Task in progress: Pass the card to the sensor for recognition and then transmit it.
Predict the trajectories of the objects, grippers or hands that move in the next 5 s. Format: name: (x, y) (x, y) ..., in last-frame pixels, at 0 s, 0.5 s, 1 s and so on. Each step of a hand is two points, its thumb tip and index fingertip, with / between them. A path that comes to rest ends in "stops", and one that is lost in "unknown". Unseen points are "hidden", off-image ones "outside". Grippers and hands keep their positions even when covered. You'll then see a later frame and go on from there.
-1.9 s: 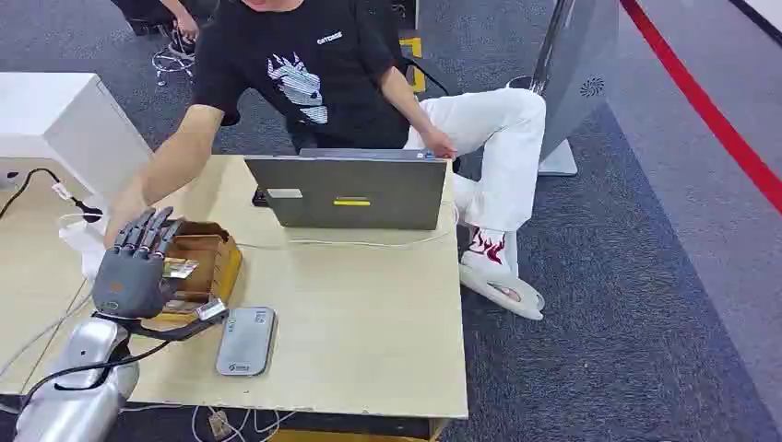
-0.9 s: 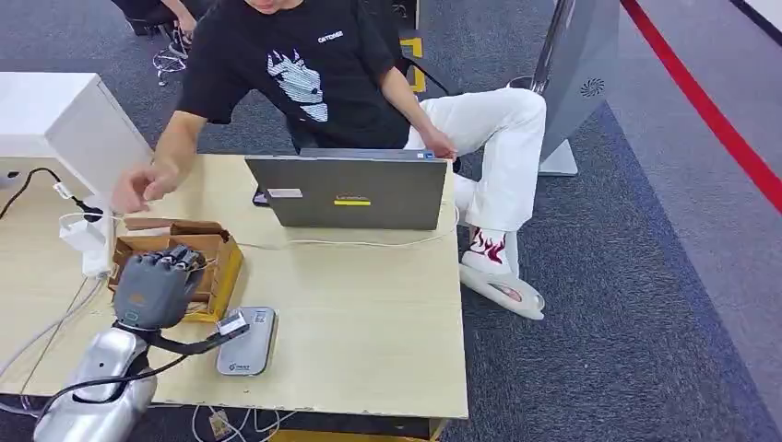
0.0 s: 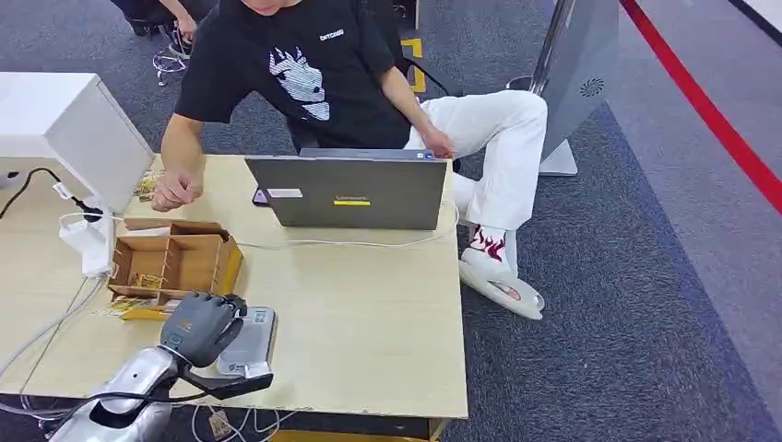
gold patterned card: hidden (238, 321) (238, 314) (237, 302) (156, 241) (131, 215) (185, 199) (222, 192) (229, 198) (226, 206) (226, 208)
robot hand: (241, 321)/(243, 308) (237, 326)/(241, 314) (242, 318)/(245, 306) (243, 305)/(244, 293) (166, 241)/(162, 229) (141, 227)/(126, 195) (153, 247)/(121, 189) (199, 284)/(173, 218) (265, 335)/(262, 267) (246, 337)/(247, 274) (170, 325)/(177, 264)
human hand on the left: (193, 198)/(181, 203) (193, 199)/(182, 204) (190, 194)/(179, 199) (170, 197)/(159, 215) (152, 216)/(152, 233) (148, 219)/(144, 232) (195, 204)/(190, 216) (231, 198)/(226, 212) (238, 201)/(231, 216) (241, 206)/(233, 217) (242, 209)/(235, 219)

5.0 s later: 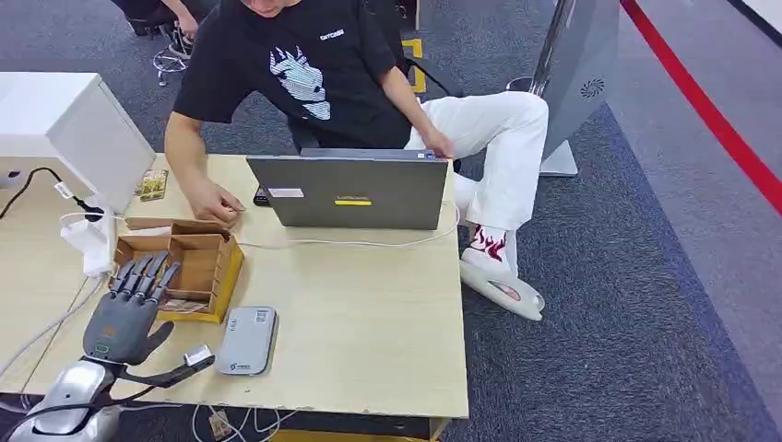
pale patterned card: (182, 305) (182, 305) (182, 305) (183, 305) (186, 303) (182, 289) (167, 256) (161, 240) (162, 235) (169, 223) (193, 208)
robot hand: (170, 325)/(177, 264) (165, 321)/(172, 260) (180, 321)/(182, 261) (189, 320)/(187, 264) (184, 313)/(185, 284) (175, 297)/(178, 281) (157, 267)/(163, 245) (149, 252)/(156, 227) (149, 248)/(153, 224) (156, 241)/(147, 217) outside
human hand on the left: (242, 209)/(235, 219) (242, 212)/(236, 221) (182, 201)/(151, 203) (182, 216)/(160, 236) (181, 215)/(162, 236) (181, 215)/(161, 234) (181, 216)/(158, 230) (173, 201)/(136, 217) (163, 215)/(150, 217) (165, 209)/(152, 213) (189, 209)/(178, 213)

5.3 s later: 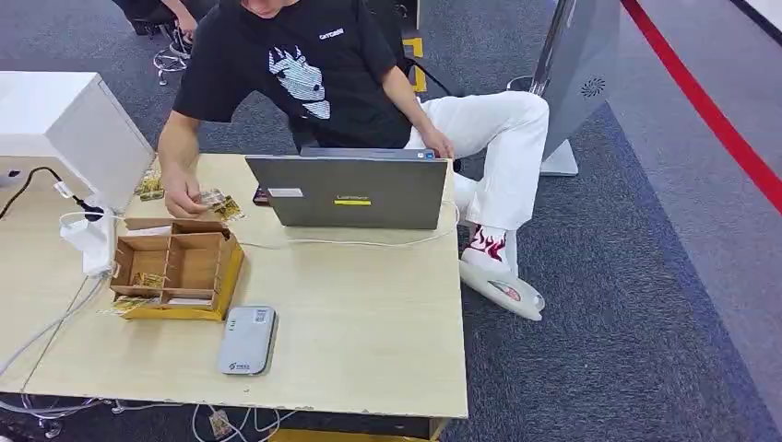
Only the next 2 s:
pale patterned card: (208, 199) (211, 190) (207, 190) (203, 191) (198, 186)
human hand on the left: (203, 209)/(194, 214) (210, 197)/(206, 211) (217, 192)/(210, 214) (213, 187)/(205, 213) (202, 194)/(198, 209)

